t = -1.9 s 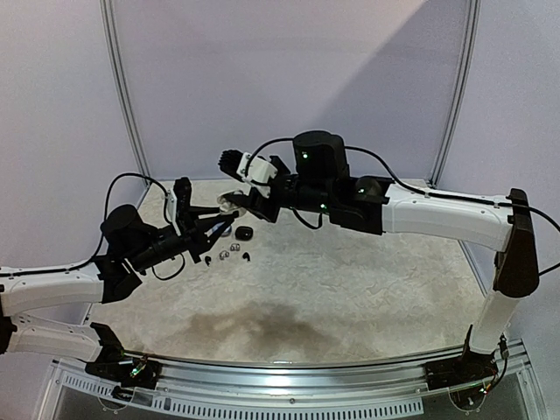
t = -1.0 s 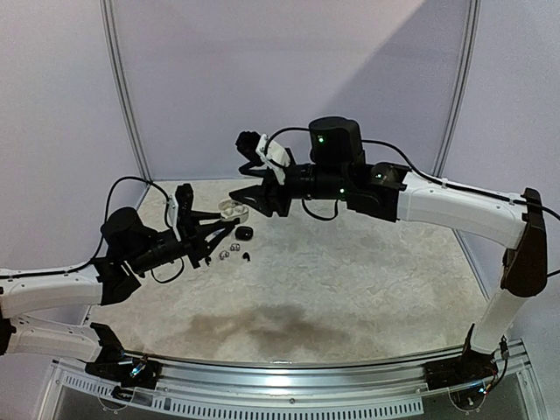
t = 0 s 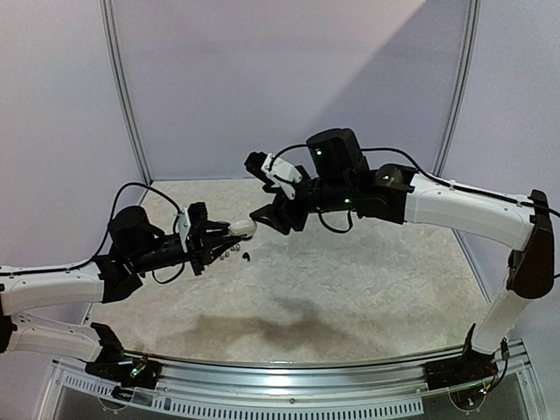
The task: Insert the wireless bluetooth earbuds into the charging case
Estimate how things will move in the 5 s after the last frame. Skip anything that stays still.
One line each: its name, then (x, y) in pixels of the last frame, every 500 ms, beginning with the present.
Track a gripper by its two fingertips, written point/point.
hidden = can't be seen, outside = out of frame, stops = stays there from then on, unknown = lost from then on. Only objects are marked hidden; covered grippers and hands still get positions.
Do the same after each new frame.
white charging case: (242, 228) (245, 228) (248, 225) (250, 227) (250, 223) (276, 202) (344, 231) (347, 236) stops
robot's left gripper: (236, 228)/(239, 237) (240, 229)/(242, 237) (243, 227)/(245, 235) (245, 229)/(247, 237) (245, 225)/(247, 232) (233, 204)/(251, 235) (229, 205)/(249, 234) (229, 205)/(249, 234) (229, 204)/(250, 231) (214, 193)/(217, 217) (217, 218)/(214, 239)
robot's right gripper: (254, 215)/(266, 188) (263, 224)/(264, 199) (254, 231)/(254, 218) (255, 229)/(255, 221) (255, 228)/(255, 219) (281, 204)/(283, 198) (344, 234)/(349, 235) (344, 229)/(363, 236) (369, 204)/(397, 199) (356, 196)/(382, 185) (338, 201)/(362, 187)

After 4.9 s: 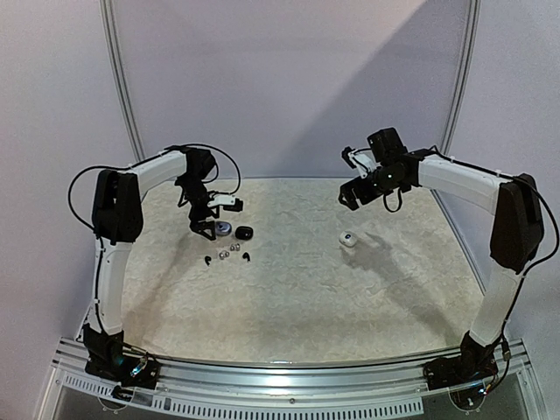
purple charging case: (221, 228) (221, 229) (219, 209) (214, 178) hidden hidden hidden hidden (248, 183) stops
robot's left gripper: (216, 218)/(213, 239) (221, 226)/(219, 237) (217, 219)/(216, 230) (225, 189)/(225, 212) (249, 201)/(255, 223) (250, 197)/(257, 219) (238, 196)/(256, 237) (226, 205)/(234, 231) (232, 192)/(236, 211) (236, 188)/(239, 201) (240, 188)/(243, 201)
robot's right gripper: (339, 200)/(364, 187) (332, 199)/(356, 184) (332, 197)/(356, 183) (316, 150)/(337, 146) (269, 204)/(281, 197) (258, 212)/(263, 210) (263, 216)/(266, 213) (261, 189)/(261, 182) (257, 191)/(254, 184) (257, 198)/(254, 190) (257, 199)/(254, 191)

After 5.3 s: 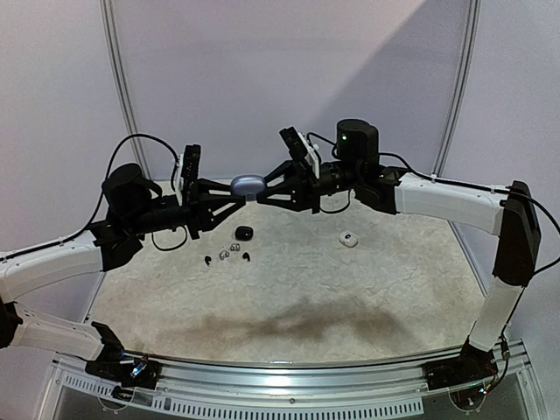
purple charging case: (248, 186) (252, 191) (255, 199) (257, 208) (229, 199) (203, 200) (192, 205) stops
robot's left gripper: (242, 193)/(243, 200) (245, 196)/(247, 205) (247, 202)/(249, 213) (248, 213)/(250, 223) (233, 212)/(237, 218) (192, 207)/(198, 210) (187, 215)/(192, 218) stops
robot's right gripper: (257, 199)/(254, 191) (256, 205)/(253, 184) (255, 208)/(253, 188) (253, 204)/(253, 185) (253, 184)/(253, 166) (244, 191)/(252, 186) (226, 235)/(233, 228) (233, 243)/(238, 239) (234, 245)/(238, 241) (233, 246)/(235, 244) (233, 245)/(234, 244)

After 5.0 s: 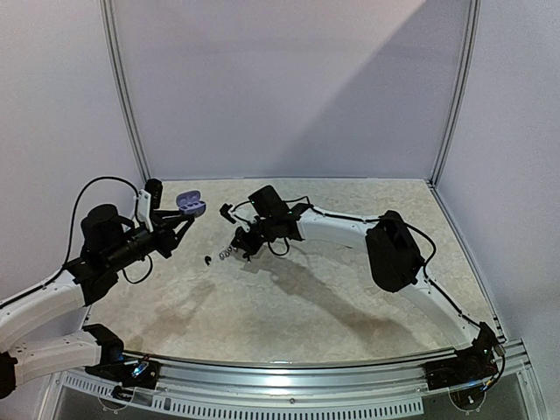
purple charging case: (191, 204) (192, 205) (194, 206) (201, 209) (209, 212) (213, 214) (215, 214) (215, 214) (214, 210) (186, 196) (180, 198)
silver clip earbud: (233, 249) (233, 250) (234, 251) (242, 217) (237, 204) (229, 206) (224, 213) (222, 214) (221, 211) (193, 195) (187, 198)
robot's left gripper: (186, 214)/(192, 217) (187, 215)/(193, 218) (187, 214)/(193, 218) (194, 217)/(199, 222) (204, 221)/(206, 230) (207, 222)/(209, 231) (208, 222)/(210, 231) (208, 221)/(211, 230) (207, 218)/(210, 227) (181, 204)/(187, 208) (172, 208)/(178, 210)
robot's right gripper: (233, 245)/(234, 244) (232, 246)/(233, 245) (232, 245)/(232, 245) (243, 218)/(243, 217) (251, 172)/(251, 171) (230, 204)/(230, 203) (227, 208)/(227, 207) (226, 208)/(226, 207) (228, 218)/(227, 203) (228, 160)/(235, 145) (220, 237)/(228, 229)

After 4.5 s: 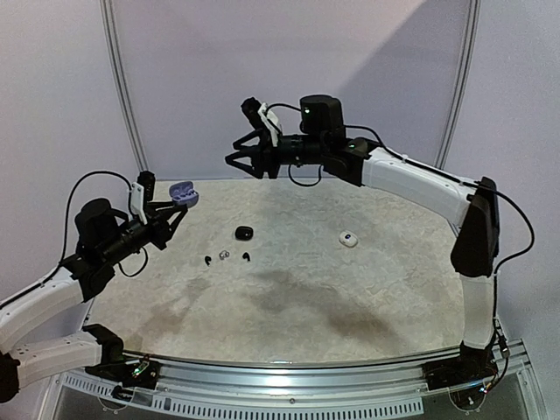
purple charging case: (184, 195) (180, 198) (178, 200) (178, 200) (180, 201) (195, 209) (206, 214) (212, 217) (214, 219) (214, 217) (214, 223)
silver clip earbud: (191, 194) (187, 198) (185, 200) (185, 200) (187, 201) (202, 210) (213, 214) (219, 219) (221, 220) hidden (221, 228)
silver clip earbud: (224, 255) (224, 255) (224, 255) (224, 256) (223, 257) (240, 202) (213, 190) (204, 208) (205, 219) (206, 220) (208, 225)
robot's left gripper: (179, 204)/(185, 208) (172, 208)/(178, 210) (173, 210)/(179, 213) (173, 210)/(179, 213) (175, 211)/(182, 214) (187, 216)/(192, 221) (199, 219)/(201, 228) (205, 223)/(207, 233) (207, 225)/(209, 234) stops
robot's right gripper: (226, 163)/(233, 148) (219, 240)/(228, 232) (217, 244)/(225, 238) (222, 255)/(226, 251) (223, 256)/(224, 255) (236, 230)/(237, 229) (220, 158)/(221, 157) (208, 215)/(208, 214) (208, 217)/(208, 216) (210, 228)/(208, 216) (213, 206)/(211, 186)

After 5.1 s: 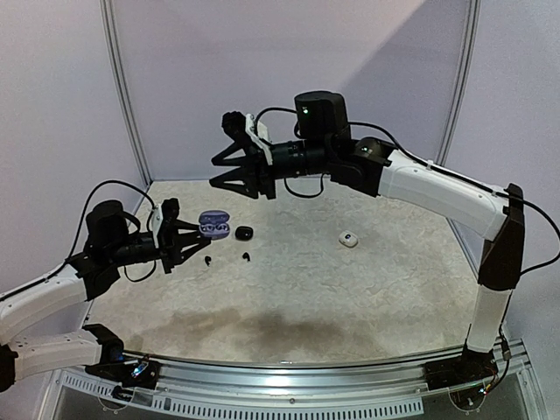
purple charging case: (214, 225) (214, 227) (214, 227) (215, 227) (215, 227) (215, 228) (217, 237) (216, 242) (218, 244) (219, 240) (220, 234)
silver clip earbud: (221, 228) (222, 228) (222, 228) hidden hidden hidden (223, 241) hidden hidden hidden hidden
silver clip earbud: (208, 228) (208, 229) (208, 229) (208, 230) (208, 230) (209, 231) (211, 241) hidden hidden hidden hidden
robot's left gripper: (207, 231)/(209, 240) (207, 233)/(210, 241) (207, 233)/(210, 242) (207, 233)/(210, 242) (208, 234)/(210, 242) (208, 234)/(211, 243) (208, 242)/(211, 252) (208, 241)/(211, 251) (211, 245)/(213, 255) (212, 238)/(214, 247) (211, 233)/(216, 247)
robot's right gripper: (212, 183)/(214, 163) (210, 198)/(217, 183) (221, 198)/(223, 186) (210, 220)/(209, 212) (211, 231)/(210, 224) (211, 229)/(210, 225) (206, 205)/(207, 200) (222, 233)/(223, 228) (233, 238)/(234, 202) (227, 252)/(225, 233) (227, 245)/(226, 236)

